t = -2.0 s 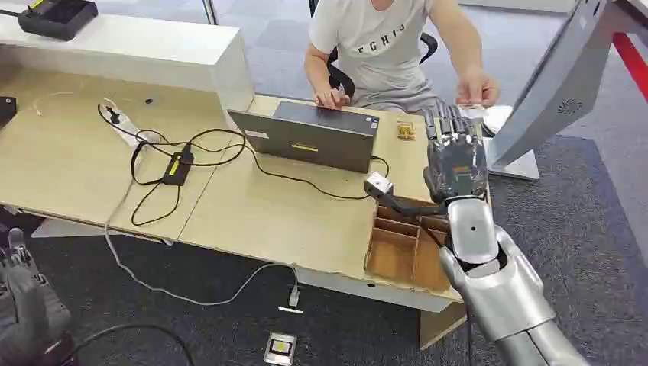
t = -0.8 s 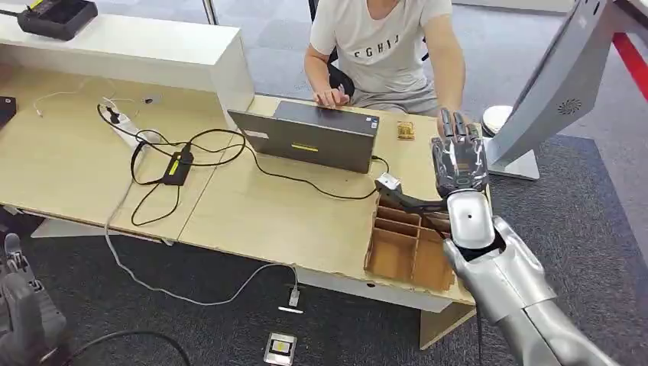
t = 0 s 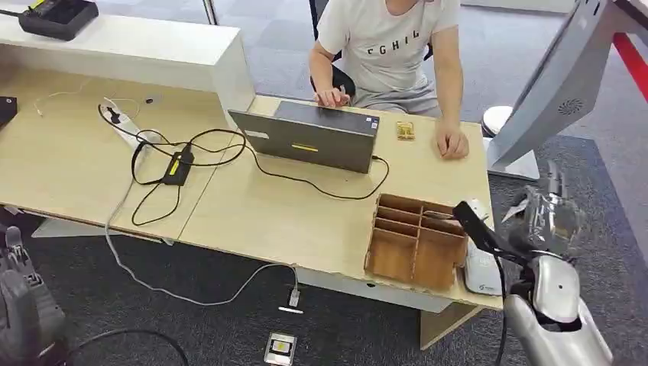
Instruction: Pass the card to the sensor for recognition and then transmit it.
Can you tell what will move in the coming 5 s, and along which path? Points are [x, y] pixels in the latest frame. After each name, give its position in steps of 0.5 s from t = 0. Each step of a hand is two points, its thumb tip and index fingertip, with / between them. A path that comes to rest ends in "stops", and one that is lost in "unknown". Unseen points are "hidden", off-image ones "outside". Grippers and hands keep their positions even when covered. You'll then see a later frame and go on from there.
white card: [517, 209] [534, 241] [517, 259] [514, 267] [520, 241] [534, 175] hidden hidden hidden hidden [427, 128]
left robot hand: [8, 273]/[13, 230] [21, 256]/[27, 214] [28, 255]/[30, 212] [28, 253]/[31, 210] [35, 244]/[42, 202] [48, 231]/[60, 188] [58, 226]/[66, 189] [48, 237]/[51, 204] [44, 248]/[51, 210] [39, 246]/[50, 208] [47, 241]/[58, 199]
right robot hand: [520, 212]/[530, 191] [536, 245]/[544, 228] [519, 263]/[526, 247] [514, 271]/[523, 257] [520, 246]/[527, 229] [533, 181]/[537, 157] [476, 116]/[472, 94] [427, 109]/[422, 88] [430, 123]/[429, 103] [432, 138]/[434, 76] [406, 186]/[418, 119]
human hand on the right: [438, 150]/[446, 157] [438, 148]/[444, 155] [440, 146]/[445, 153] [435, 88]/[441, 90] [422, 8]/[428, 1] [416, 9]/[424, 1] [430, 81]/[439, 84] [403, 88]/[413, 99] [417, 107]/[427, 114] [426, 97]/[436, 106] [426, 113]/[433, 119]

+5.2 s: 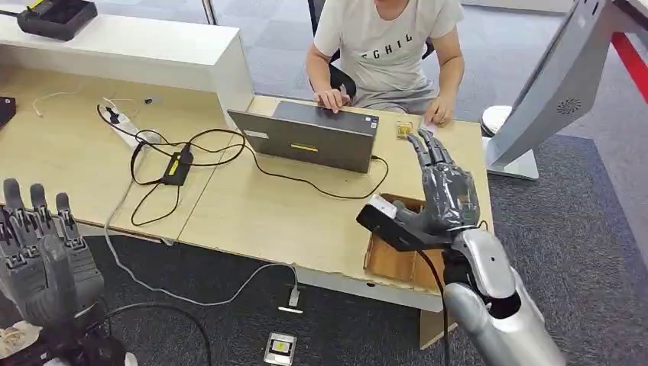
left robot hand: [50, 239]/[62, 195] [58, 244]/[67, 200] [55, 247]/[65, 202] [56, 245]/[67, 201] [60, 243]/[71, 201] [64, 242]/[74, 200] [66, 242]/[74, 201] [65, 245]/[73, 204] [63, 247]/[70, 208] [61, 248]/[68, 209] [53, 251]/[57, 212]
right robot hand: [396, 205]/[411, 136] [418, 210]/[432, 147] [421, 231]/[429, 169] [439, 226]/[445, 183] [444, 230]/[450, 187] [443, 234]/[449, 191] [434, 226]/[437, 202] [425, 220]/[427, 202] [426, 209]/[425, 193] [426, 186]/[423, 169] [416, 153]/[411, 137]
human hand on the right: [425, 119]/[432, 124] [414, 112]/[428, 132] [420, 119]/[431, 140] [419, 120]/[431, 140] [419, 121]/[431, 141] [418, 121]/[431, 142] [418, 122]/[431, 142] [419, 122]/[431, 142] [419, 121]/[431, 142] [418, 120]/[431, 140] [412, 111]/[423, 124]

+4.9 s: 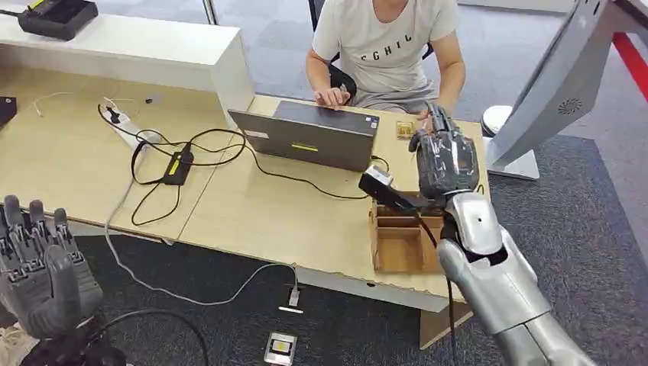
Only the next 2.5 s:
thin pale card: hidden hidden hidden hidden [454, 86] [447, 129]
left robot hand: [56, 250]/[60, 210] [45, 255]/[46, 219] [25, 263]/[22, 232] [21, 265]/[21, 231] [25, 264]/[23, 228] [27, 270]/[21, 231]
right robot hand: [418, 160]/[413, 143] [409, 128]/[403, 113] [410, 143]/[408, 123] [412, 157]/[417, 116] [407, 186]/[431, 122] [436, 244]/[516, 188]
human hand on the right: [417, 118]/[427, 132] [392, 83]/[404, 91] [402, 99]/[418, 111] [420, 89]/[434, 97] [449, 83]/[457, 80] [440, 131]/[449, 139]

